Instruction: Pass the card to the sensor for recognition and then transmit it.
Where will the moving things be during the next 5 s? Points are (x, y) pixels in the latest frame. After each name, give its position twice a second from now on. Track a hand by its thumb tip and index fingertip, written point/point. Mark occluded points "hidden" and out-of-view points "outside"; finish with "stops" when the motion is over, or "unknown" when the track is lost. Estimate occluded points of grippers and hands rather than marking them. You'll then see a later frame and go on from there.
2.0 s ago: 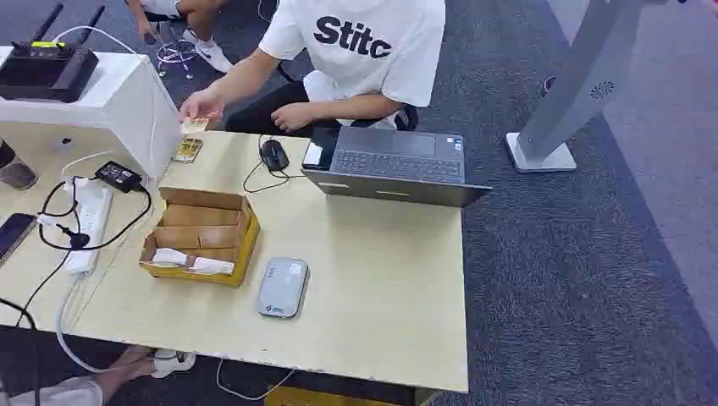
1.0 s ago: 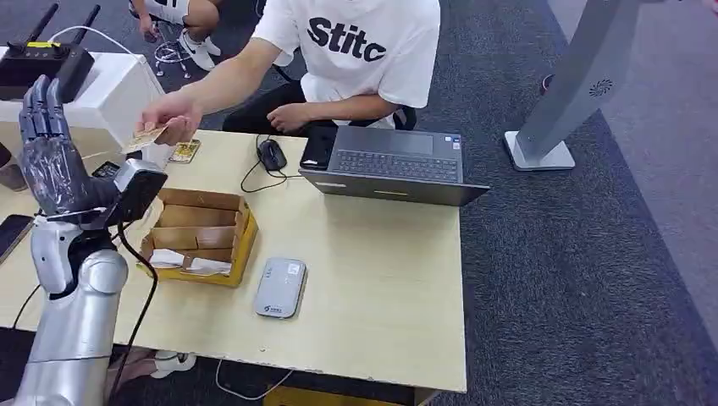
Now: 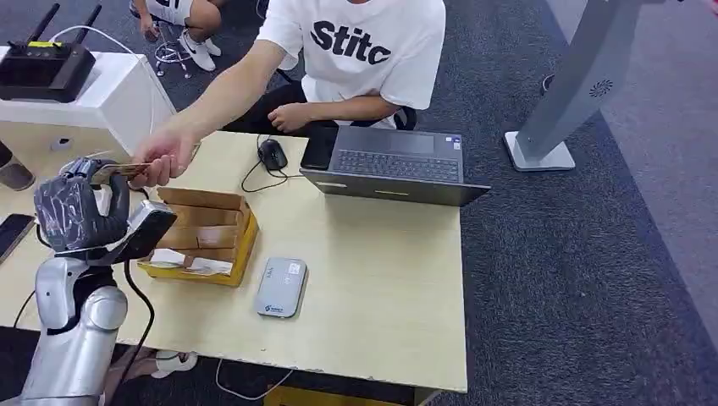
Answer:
gold card: (125, 168) (146, 183) (189, 200) (226, 219) (241, 236) (251, 247) (261, 257) (266, 263) (267, 270) (265, 277) (210, 231)
yellow cardboard box: (200, 237) (200, 237) (200, 237) (196, 225) stops
robot hand: (119, 176)/(112, 164) (141, 188)/(130, 175) (181, 205)/(174, 190) (221, 224)/(214, 209) (237, 238)/(231, 223) (248, 248)/(243, 234) (259, 259)/(255, 246) (263, 265)/(260, 251) (265, 271)/(262, 257) (264, 277)/(259, 264) (206, 234)/(201, 220)
human hand on the left: (138, 166)/(131, 181) (176, 142)/(167, 149) (213, 174)/(197, 183) (215, 179)/(200, 190) (202, 159)/(191, 166) (192, 155)/(185, 160) (184, 156)/(181, 160) (189, 162)/(183, 165) (199, 158)/(192, 161) (218, 139)/(209, 146) (202, 187)/(186, 187)

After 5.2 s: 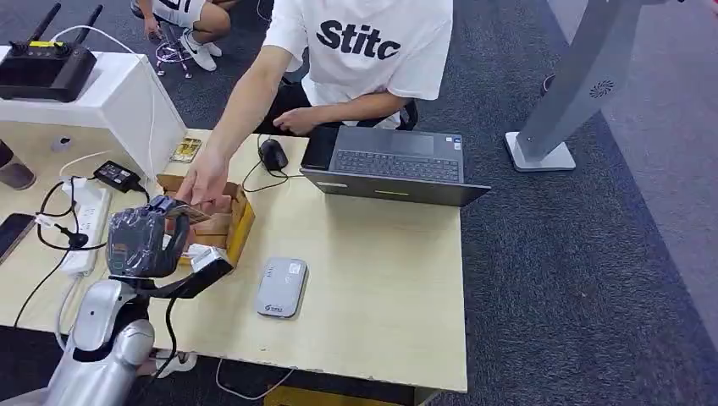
gold card: (188, 213) (203, 193) (218, 173) (230, 157) stops
robot hand: (183, 216)/(177, 203) (162, 212)/(132, 179) (142, 207)/(86, 156) (125, 209)/(53, 142) (121, 241)/(69, 167) (134, 266)/(95, 192) (154, 289)/(124, 220) (163, 297)/(136, 232) (165, 293)/(142, 228) (165, 288)/(147, 222) (167, 283)/(149, 218)
human hand on the left: (195, 206)/(177, 204) (214, 165)/(203, 168) (232, 124)/(228, 133) (249, 81)/(251, 95) (260, 35)/(264, 48) (259, 64)/(263, 75) (256, 19)/(260, 27) (246, 85)/(251, 92) (224, 60)/(227, 68) (199, 3)/(200, 13) (217, 132)/(204, 139)
human hand on the right: (274, 121)/(279, 128) (281, 122)/(286, 129) (287, 124)/(292, 129) (293, 125)/(297, 131) (291, 129)/(296, 133) (289, 129)/(293, 135) (288, 127)/(293, 134) (287, 128)/(291, 134) stops

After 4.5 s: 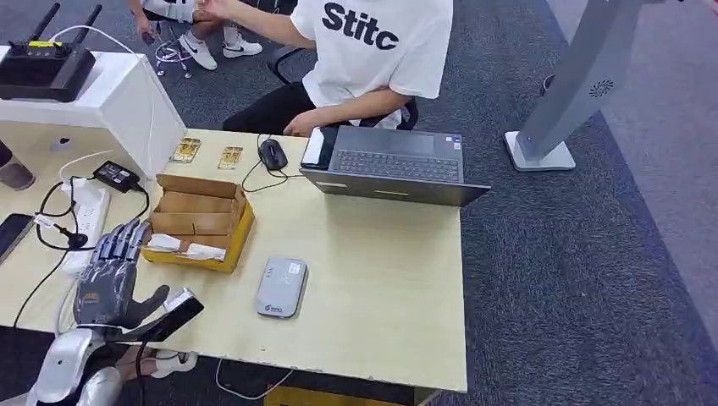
yellow cardboard box: (195, 223) (194, 226) (185, 234) (176, 242) stops
gold card: hidden hidden hidden hidden hidden (180, 266) (175, 263) (170, 261) (167, 258) (167, 252) (173, 244)
robot hand: (165, 288)/(147, 222) (167, 283)/(149, 218) (176, 282)/(158, 216) (185, 283)/(169, 218) (183, 277)/(172, 233) (172, 264)/(170, 249) (168, 261)/(165, 245) (164, 258)/(161, 241) (161, 255)/(158, 238) (159, 247)/(155, 230) (155, 240)/(151, 225)
human hand on the left: (199, 3)/(200, 13) (217, 132)/(204, 139) (216, 191)/(195, 197) (208, 199)/(185, 205) (207, 199)/(185, 205) (203, 197)/(184, 205) (196, 195)/(181, 203) (188, 192)/(179, 202) (202, 223)/(181, 241) (214, 246)/(178, 255) (216, 241)/(180, 240)

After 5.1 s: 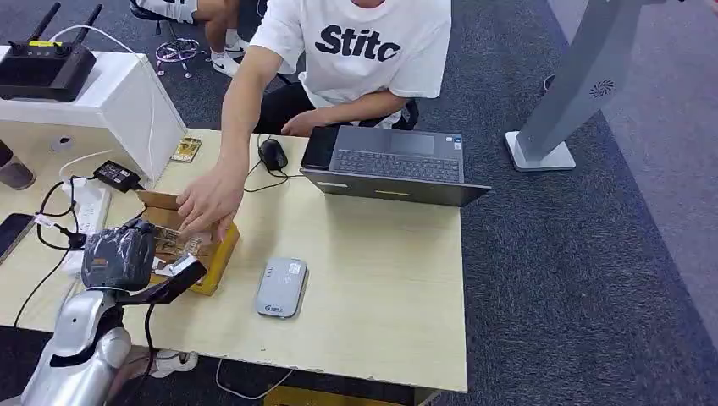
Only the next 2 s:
gold card: (174, 242) (160, 219) (164, 185) (204, 140) (186, 148)
robot hand: (154, 239)/(150, 224) (137, 220)/(131, 205) (126, 206)/(103, 177) (135, 207)/(65, 140) outside
human hand on the left: (217, 239)/(181, 237) (197, 220)/(161, 216) (191, 185)/(162, 183) (212, 132)/(201, 137) (201, 145)/(186, 146)

